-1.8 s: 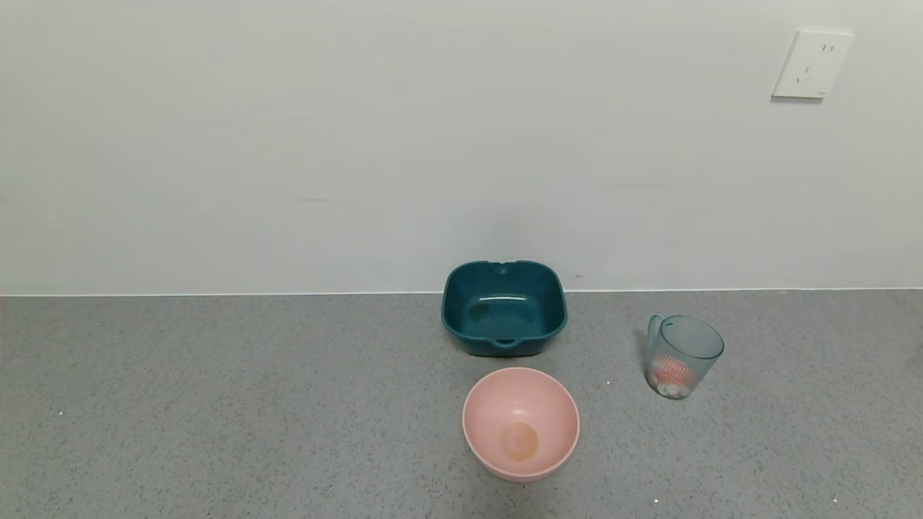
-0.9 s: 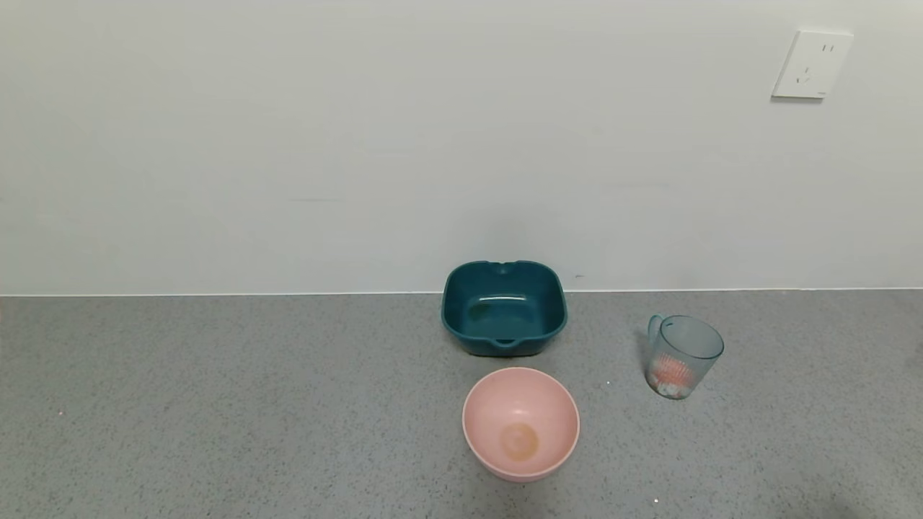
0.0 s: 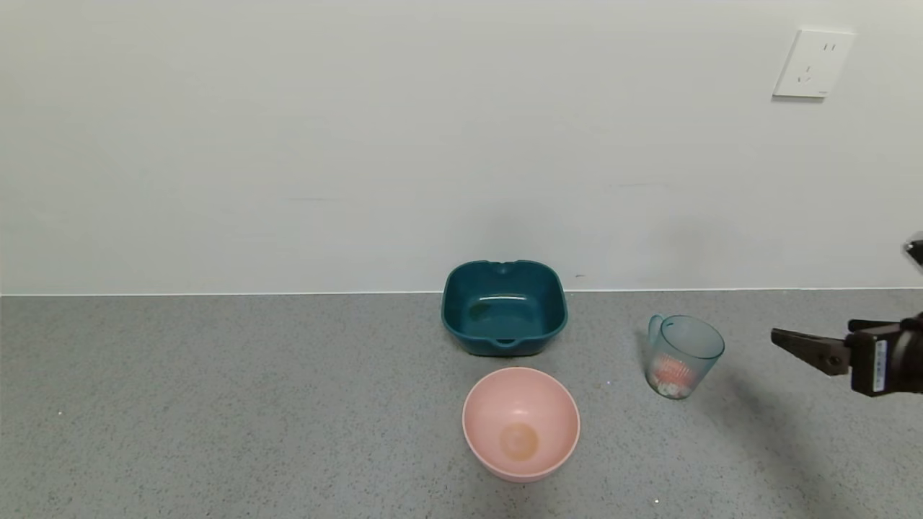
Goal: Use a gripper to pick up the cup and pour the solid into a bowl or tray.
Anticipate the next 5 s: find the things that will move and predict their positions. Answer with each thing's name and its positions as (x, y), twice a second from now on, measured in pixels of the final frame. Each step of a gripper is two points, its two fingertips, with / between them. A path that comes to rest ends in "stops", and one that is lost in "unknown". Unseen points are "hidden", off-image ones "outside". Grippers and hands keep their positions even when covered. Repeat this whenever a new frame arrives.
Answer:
robot's right gripper: (783, 339)/(858, 329) (719, 318)/(781, 311) (704, 351)/(761, 343) (699, 374)/(755, 363) (685, 378)/(740, 368) (667, 374)/(718, 365) (660, 367)/(710, 358) (648, 377)/(696, 367) (647, 381)/(695, 371) (645, 379)/(693, 369) (648, 370)/(696, 360)

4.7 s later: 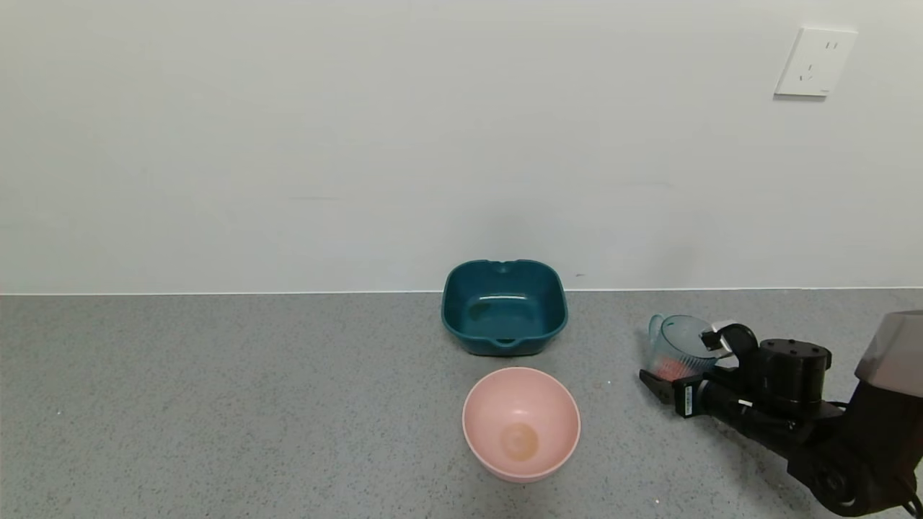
translucent blue cup with handle: (682, 356) (682, 356) (682, 356) (687, 353) (689, 349) (687, 331) (684, 311) (656, 282) (633, 256) (630, 254) (611, 272)
small red and white pieces: (672, 376) (672, 376) (672, 376) (677, 373) (679, 371) (678, 354) (676, 334) (654, 304) (642, 278) (646, 265) (626, 280)
robot's right gripper: (645, 375)/(693, 365) (650, 368)/(698, 358) (651, 366)/(700, 356) (661, 361)/(700, 353) (662, 359)/(700, 351) (669, 349)/(710, 339) (656, 329)/(701, 313) (633, 307)/(679, 280) (617, 280)/(662, 241) (629, 272)/(661, 222) (622, 272)/(639, 219)

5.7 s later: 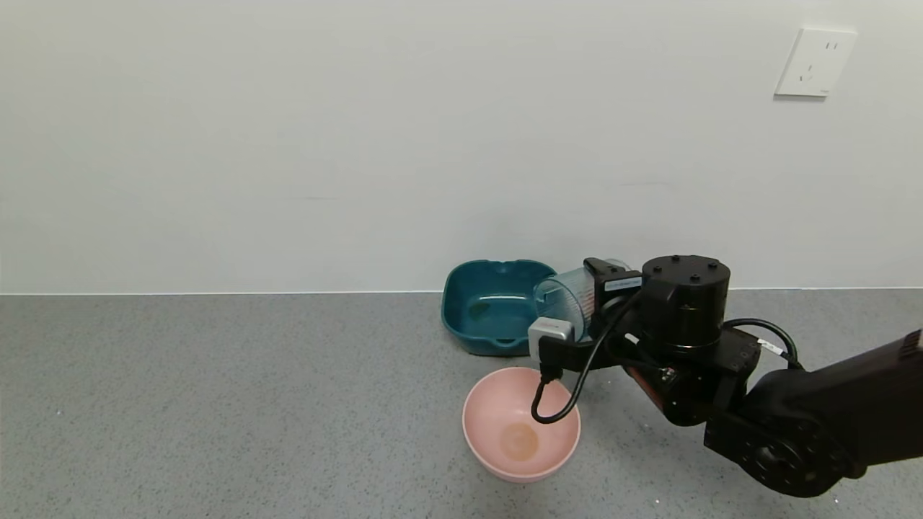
translucent blue cup with handle: (584, 297) (586, 295) (587, 294) (584, 289) (569, 279) (547, 281) (544, 272) (543, 263) (545, 256) (577, 256) (625, 256)
small red and white pieces: (598, 300) (593, 304) (587, 309) (578, 309) (564, 305) (541, 311) (527, 376) (515, 440) stops
robot's right gripper: (590, 313)/(591, 263) (601, 300)/(591, 253) (598, 298)/(580, 256) (602, 298)/(578, 258) (586, 284)/(559, 248) (565, 285)/(533, 253) (563, 279)/(526, 252) (563, 265)/(523, 241) (563, 259)/(522, 234) (586, 262)/(561, 219) (628, 273)/(631, 219)

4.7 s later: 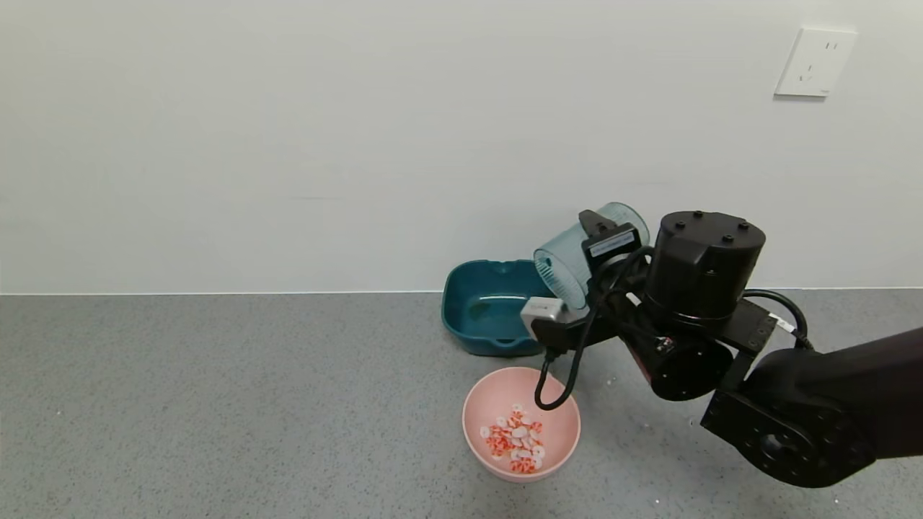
translucent blue cup with handle: (591, 257) (641, 255) (679, 263) (703, 275) (717, 290) (711, 309) (685, 331) (673, 353) (671, 361) stops
robot's right gripper: (599, 265)/(581, 217) (641, 271)/(656, 216) (670, 280)/(716, 234) (672, 304)/(729, 275) (672, 308)/(729, 293) (679, 316)/(733, 305) (656, 335)/(704, 325) (647, 362)/(692, 352) (645, 370)/(690, 358) (641, 368)/(694, 355) (645, 384)/(700, 364)

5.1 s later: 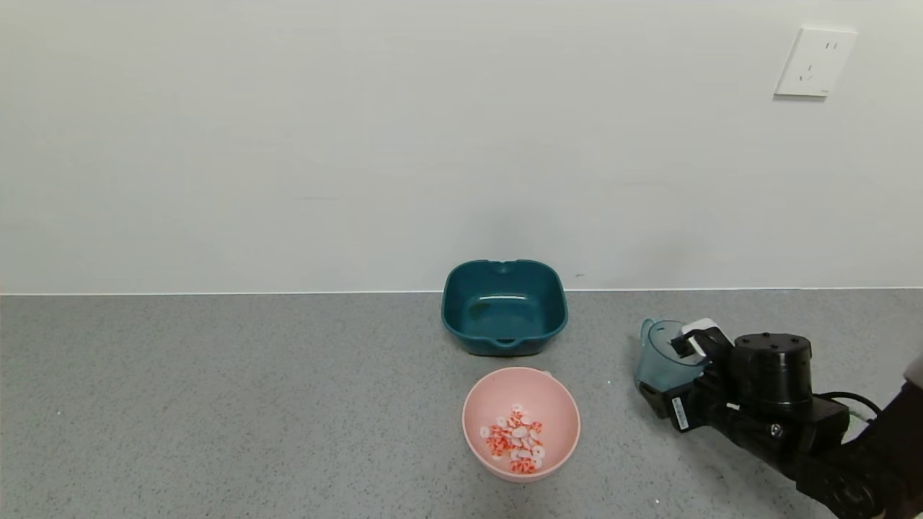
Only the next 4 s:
robot's right gripper: (647, 386)/(703, 365) (674, 368)/(737, 345) (746, 360)/(826, 333) (892, 416)/outside outside outside outside outside outside

